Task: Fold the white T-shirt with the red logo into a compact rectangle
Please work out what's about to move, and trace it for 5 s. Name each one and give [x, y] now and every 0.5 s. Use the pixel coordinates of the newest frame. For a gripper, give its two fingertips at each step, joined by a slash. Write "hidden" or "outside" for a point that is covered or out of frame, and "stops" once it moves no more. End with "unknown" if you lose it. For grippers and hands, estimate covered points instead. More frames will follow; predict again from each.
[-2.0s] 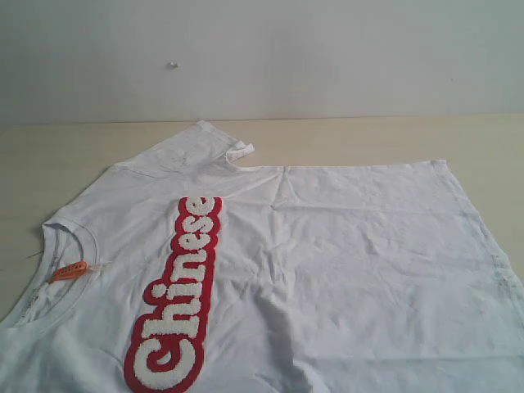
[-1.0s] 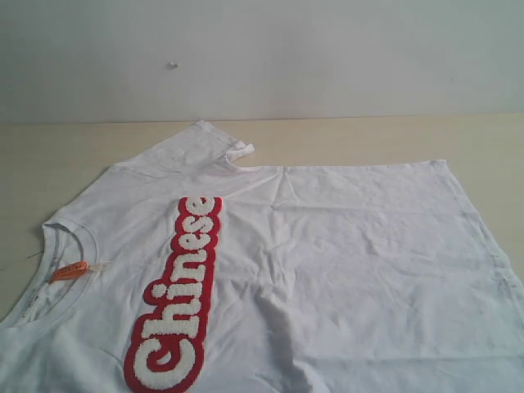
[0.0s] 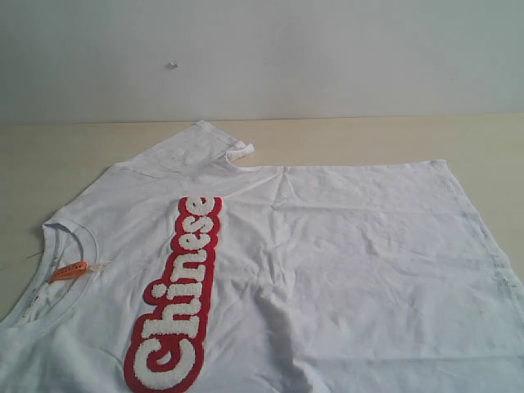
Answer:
robot's left gripper: outside outside outside outside outside [76, 176]/[75, 177] [74, 223]/[73, 226] [85, 206]/[63, 284] [87, 202]/[66, 280] [63, 217]/[29, 287] [78, 226]/[41, 288]
robot's right gripper: outside outside outside outside outside [460, 208]/[460, 208] [443, 247]/[443, 247] [440, 283]/[432, 212] [421, 261]/[423, 186] [462, 317]/[446, 244] [491, 281]/[464, 219]

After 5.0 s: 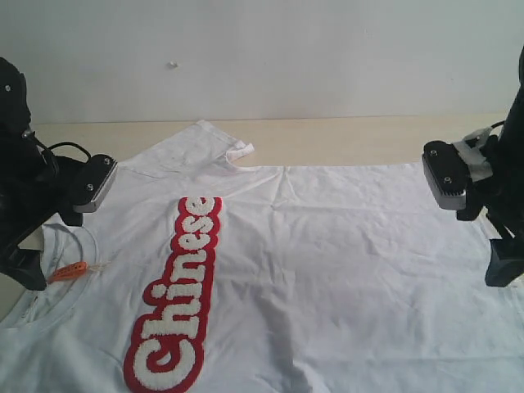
robot's left gripper: [78, 226]/[41, 288] [88, 241]/[51, 300] [86, 243]/[56, 301] [92, 247]/[68, 303] [94, 246]/[71, 302] [96, 246]/[74, 302] [96, 245]/[75, 301] [96, 245]/[75, 301] [96, 245]/[75, 301] [100, 244]/[84, 299] [80, 227]/[61, 285]
robot's right gripper: [491, 281]/[464, 219] [478, 306]/[453, 248] [475, 303]/[452, 245] [471, 300]/[449, 242] [482, 303]/[459, 246] [485, 319]/[469, 254] [471, 305]/[459, 241] [467, 316]/[453, 264] [459, 294]/[458, 290] [456, 274]/[456, 272] [456, 271]/[455, 269]

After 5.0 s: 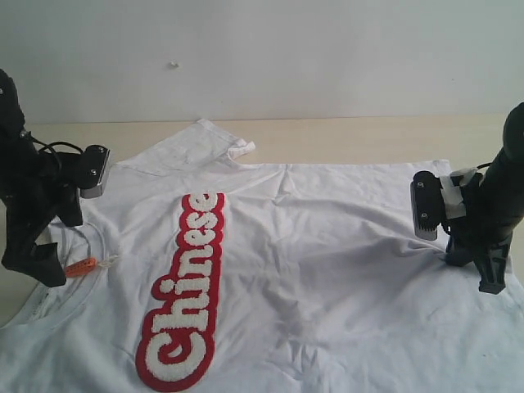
white T-shirt with red logo: [265, 279] [265, 279] [265, 278] [264, 277] [262, 275] [258, 273] [231, 251] [220, 217] [229, 208] [233, 234] [237, 269]
robot's left gripper: [80, 227]/[61, 285] [77, 252]/[60, 309] [75, 257]/[59, 313] [78, 250]/[63, 306] [74, 264]/[72, 276] [55, 236]/[54, 243] outside outside outside outside outside
robot's right gripper: [456, 271]/[455, 269] [456, 271]/[456, 269] [456, 271]/[456, 269] [456, 271]/[456, 269] [456, 271]/[455, 268] [460, 259]/[459, 257] [475, 181]/[475, 179] [517, 135]/[516, 132] outside outside [512, 188]/[512, 186]

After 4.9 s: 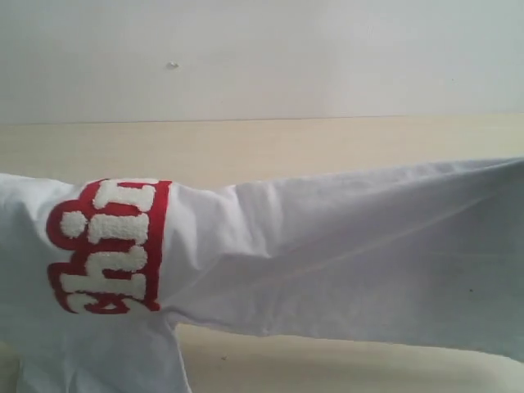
white T-shirt with red logo: [237, 269] [234, 270] [231, 271] [228, 274] [228, 274] [228, 273] [228, 273] [228, 273] [228, 273] [228, 273] [246, 272]
robot's left gripper: outside [18, 185]/[21, 192] [47, 188]/[52, 193] [50, 188]/[55, 192] [28, 168]/[70, 194] [24, 172]/[41, 181] outside outside outside/[17, 318] [15, 332]/[54, 321] [61, 390]/[62, 389]
robot's right gripper: outside [447, 209]/[447, 207] [435, 199]/[435, 197] [424, 227]/[441, 186] [418, 223]/[439, 180] [414, 221]/[437, 180] [411, 190]/[446, 153] [409, 214]/[421, 203] [384, 209]/[391, 202] [359, 212]/[366, 203] [359, 208]/[366, 199]

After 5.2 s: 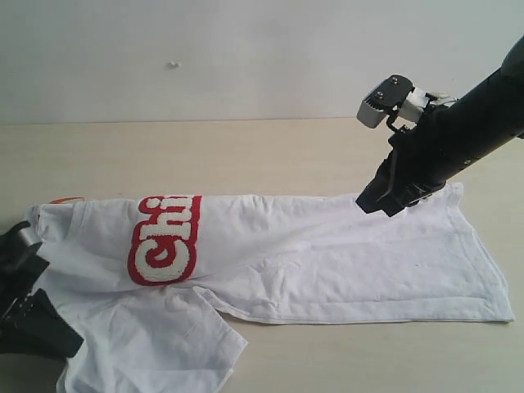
white T-shirt with red logo: [254, 272] [270, 263] [281, 248] [281, 248] [281, 248] [281, 248] [279, 247] [278, 246] [278, 246] [280, 246] [261, 242]
robot's left gripper: [75, 358]/[77, 357] [113, 251]/[114, 249] [110, 207]/[111, 149] [109, 224]/[117, 176] [128, 250]/[129, 249] [158, 239]/[159, 238] [182, 197]/[184, 193] [114, 142]/[122, 115] [1, 205]/[34, 176] [42, 248]/[65, 213] [84, 242]/[86, 238]
robot's right gripper: [359, 208]/[366, 199] [359, 208]/[366, 199] [358, 210]/[365, 202] [358, 215]/[364, 206] [358, 215]/[364, 207] [355, 213]/[361, 205] [353, 212]/[360, 204] [353, 213]/[360, 205] [352, 221]/[358, 213] stops

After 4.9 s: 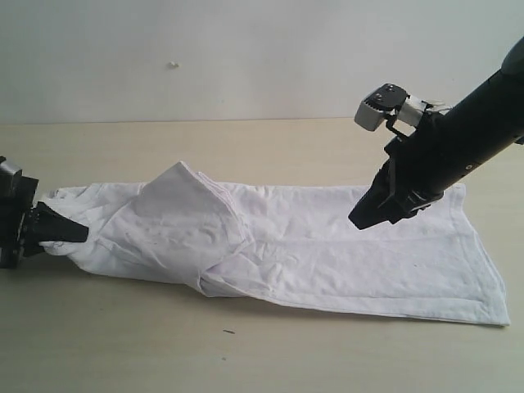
white T-shirt with red logo: [285, 246] [168, 228] [211, 219] [243, 244] [244, 248] [244, 250] [242, 258] [232, 264] stops
robot's left gripper: [88, 241]/[90, 237] outside [159, 126]/[161, 122] [288, 215]/[328, 199] [239, 207]/[276, 195] [220, 270]/[239, 269] [213, 298]/[237, 296] [196, 285]/[217, 281] [185, 202]/[187, 201] [83, 113]/[84, 113] outside
robot's right gripper: [352, 224]/[358, 216] [352, 224]/[358, 216] [351, 220]/[358, 213] [351, 220]/[358, 213] [351, 218]/[358, 211] [331, 220]/[339, 213] [340, 219]/[350, 213] [342, 172]/[357, 163] [343, 127]/[359, 116] [362, 69]/[381, 56] [458, 61]/[486, 48]

